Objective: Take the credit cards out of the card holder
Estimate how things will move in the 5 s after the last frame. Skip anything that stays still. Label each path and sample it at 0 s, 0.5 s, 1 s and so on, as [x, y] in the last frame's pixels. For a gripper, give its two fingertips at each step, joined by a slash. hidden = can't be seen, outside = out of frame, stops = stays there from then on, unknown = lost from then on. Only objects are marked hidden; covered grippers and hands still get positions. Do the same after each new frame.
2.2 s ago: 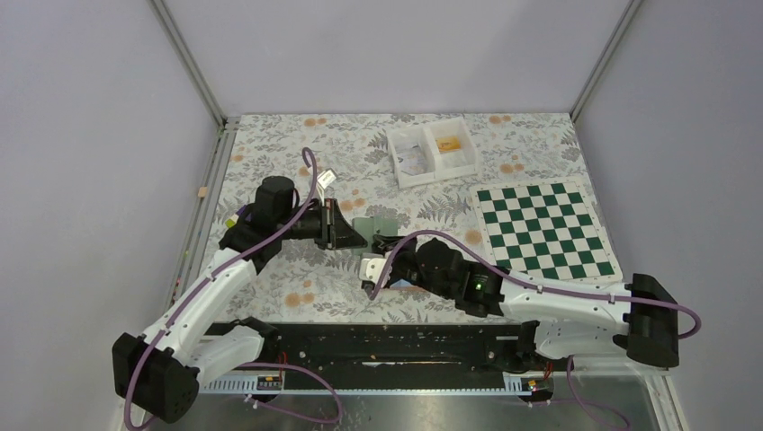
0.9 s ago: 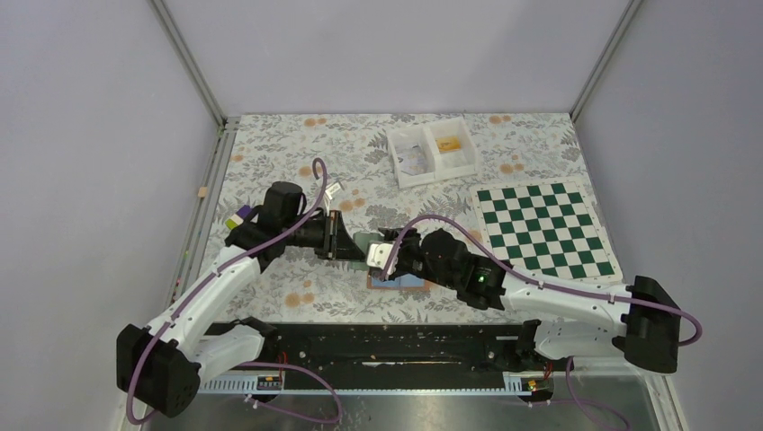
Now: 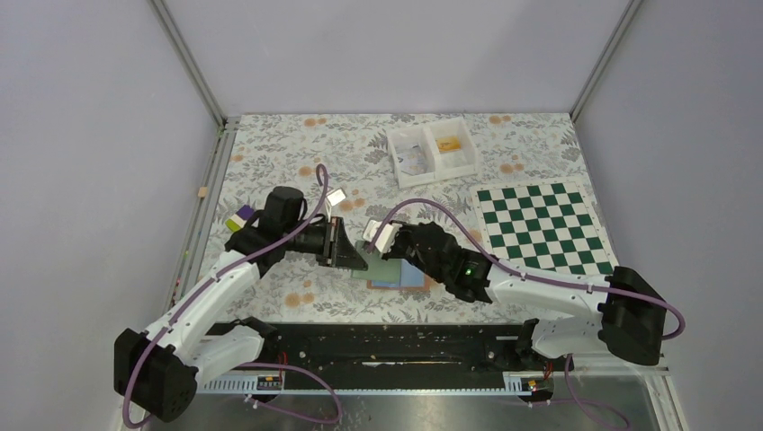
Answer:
green card holder: [377, 262] [375, 252] [380, 248] [381, 249] [381, 252] [380, 254] [380, 257] [380, 257] [381, 256] [381, 254] [391, 243]
robot's left gripper: [366, 266]/[368, 266] [365, 256]/[366, 256] [369, 252]/[371, 253] [370, 255]/[371, 256] [369, 256]/[370, 258] [369, 258]/[370, 260] [369, 261]/[370, 263] [369, 262]/[370, 264] [369, 262]/[370, 264] [367, 257]/[371, 265] [356, 238]/[368, 251]
robot's right gripper: [385, 221]/[385, 221] [395, 230]/[406, 214] [390, 269]/[401, 233] [385, 262]/[397, 226] [388, 250]/[394, 229] [383, 243]/[387, 231] [380, 252]/[386, 226] [381, 256]/[385, 234] [379, 241]/[382, 229] [380, 231]/[380, 231] [399, 211]/[399, 211]

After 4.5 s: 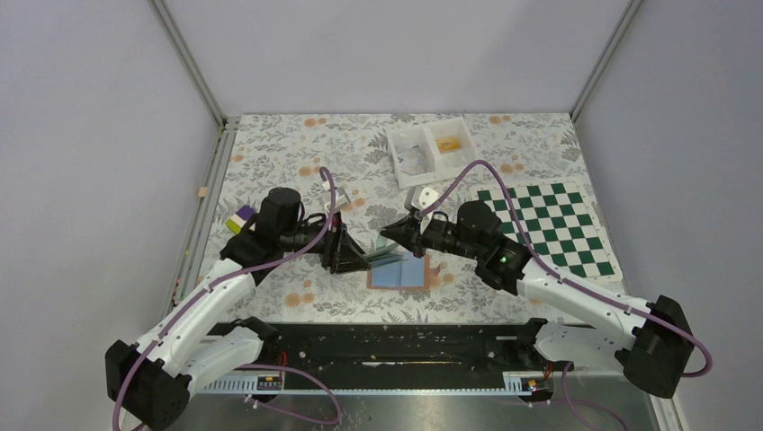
green card holder: [381, 254] [391, 242] [402, 224] [406, 206] [404, 203] [401, 203] [397, 205] [393, 208] [395, 207] [392, 215] [395, 219]
robot's left gripper: [366, 255]/[371, 264] [356, 237]/[368, 251] [355, 225]/[367, 242] [362, 222]/[369, 240] [373, 213]/[373, 232] [388, 215]/[386, 229] [393, 212]/[389, 227] [387, 212]/[381, 233] [381, 214]/[372, 243] [381, 215]/[372, 243] [377, 229]/[377, 230]
robot's right gripper: [382, 230]/[382, 230] [400, 209]/[400, 209] [407, 191]/[407, 191] [415, 174]/[415, 174] [423, 160]/[423, 160] [417, 157]/[417, 157] [412, 156]/[412, 156] [410, 157]/[410, 157] [409, 160]/[409, 160] [402, 172]/[402, 172] [418, 189]/[418, 189]

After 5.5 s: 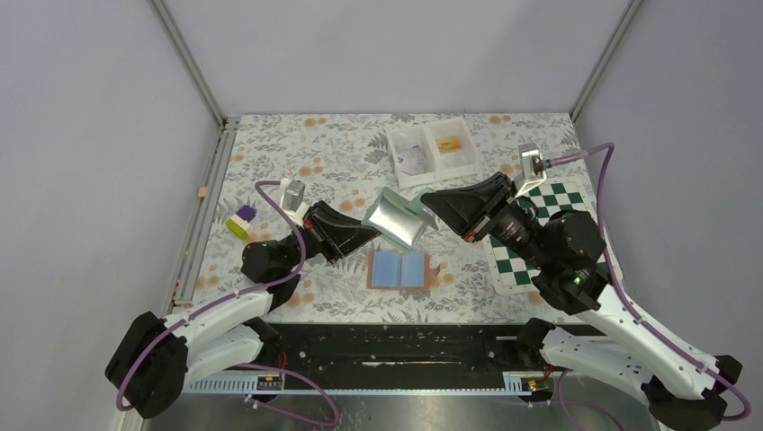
green card holder: [397, 219] [386, 225] [386, 218] [385, 214] [383, 219] stops
robot's right gripper: [423, 193]/[423, 192] [461, 203]/[481, 192] [396, 243]/[401, 229] [392, 235]/[411, 218] [406, 245]/[420, 223] [361, 243]/[369, 235] [372, 227]/[383, 221] [370, 229]/[379, 224] [370, 230]/[379, 226] [377, 227]/[388, 222] [394, 228]/[411, 219]

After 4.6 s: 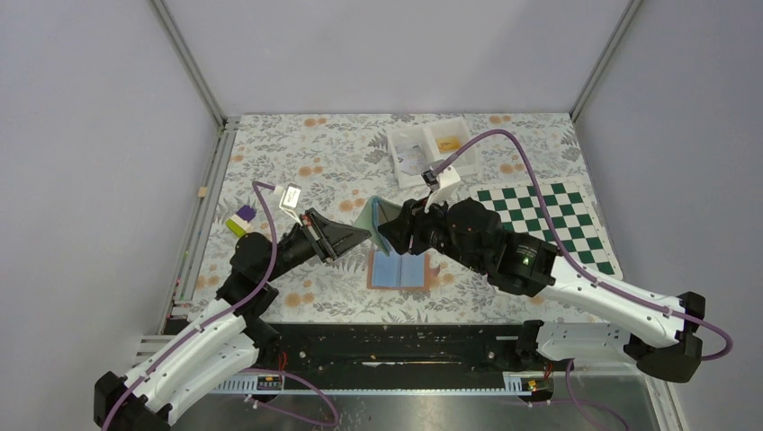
green card holder: [381, 223] [384, 221] [385, 221] [385, 219] [386, 232] [390, 255] [387, 261] [388, 252] [394, 240] [389, 235] [388, 233]
robot's left gripper: [369, 230]/[369, 230] [369, 231]/[370, 231] [370, 231]/[370, 232] [370, 232]/[371, 232] [373, 242]/[373, 243] [368, 273]/[368, 274] [368, 272]/[368, 273] [371, 259]/[371, 261] [365, 222]/[375, 246] [366, 216]/[379, 235] [375, 223]/[383, 236]
robot's right gripper: [380, 227]/[394, 220] [396, 230]/[416, 218] [393, 229]/[416, 216] [406, 225]/[430, 211] [414, 229]/[439, 206] [413, 255]/[421, 227] [419, 255]/[421, 235] [413, 243]/[413, 243] [418, 234]/[418, 234] [414, 229]/[414, 229] [411, 229]/[411, 229]

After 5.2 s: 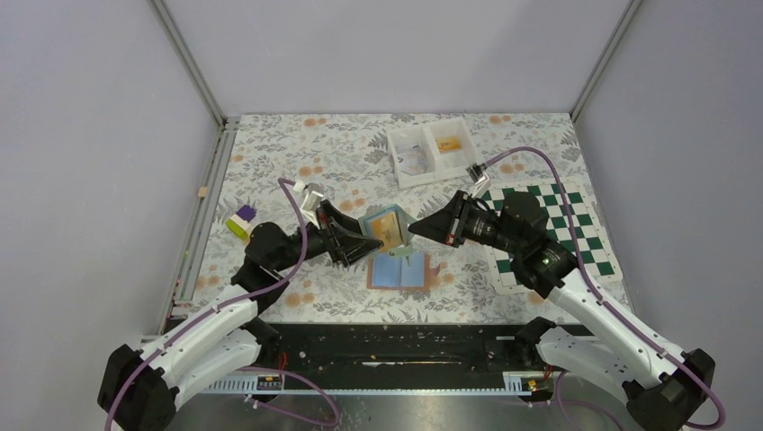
green card holder: [386, 231] [387, 235] [381, 226] [378, 217] [387, 224] [392, 228] [394, 231] [393, 232] [396, 238] [395, 237] [392, 232]
robot's left gripper: [377, 228]/[383, 240] [373, 235]/[374, 236] [364, 225]/[365, 225] [360, 219]/[361, 219] [369, 231]/[369, 232] [374, 236]/[374, 237] [373, 237]/[373, 239] [371, 236]/[371, 237] [373, 239]/[373, 240] [372, 235]/[372, 236] [371, 232]/[372, 233]
robot's right gripper: [410, 227]/[410, 227] [411, 230]/[411, 230] [413, 222]/[418, 220] [359, 246]/[370, 244] [386, 233]/[398, 224] [393, 241]/[399, 232] [394, 237]/[395, 234] [393, 234]/[393, 234] [399, 238]/[400, 234] [395, 238]/[398, 234] [392, 233]/[394, 231]

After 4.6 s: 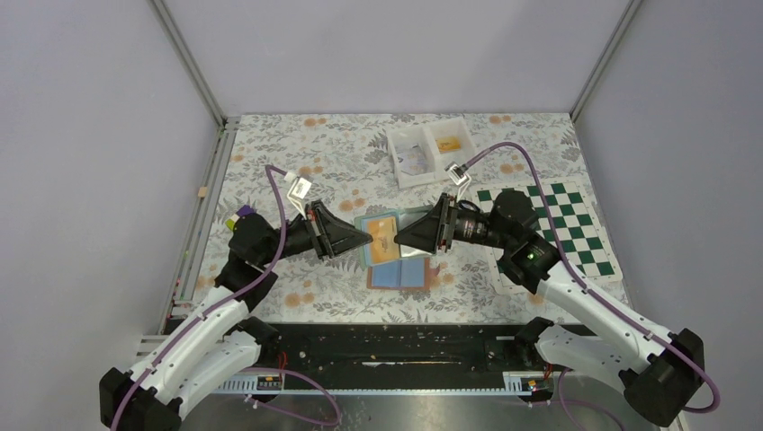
green card holder: [395, 236] [391, 231] [389, 227] [390, 230] [388, 227] [387, 224] [387, 223] [386, 222] [385, 226] stops
robot's left gripper: [372, 234]/[372, 235] [370, 230]/[371, 231] [369, 226]/[369, 227] [366, 224]/[366, 224] [366, 222]/[367, 223] [366, 219]/[366, 219] stops
robot's right gripper: [394, 237]/[398, 233] [391, 229]/[391, 229] [389, 226]/[389, 226] [395, 231]/[395, 231] [392, 230]/[392, 230] stops

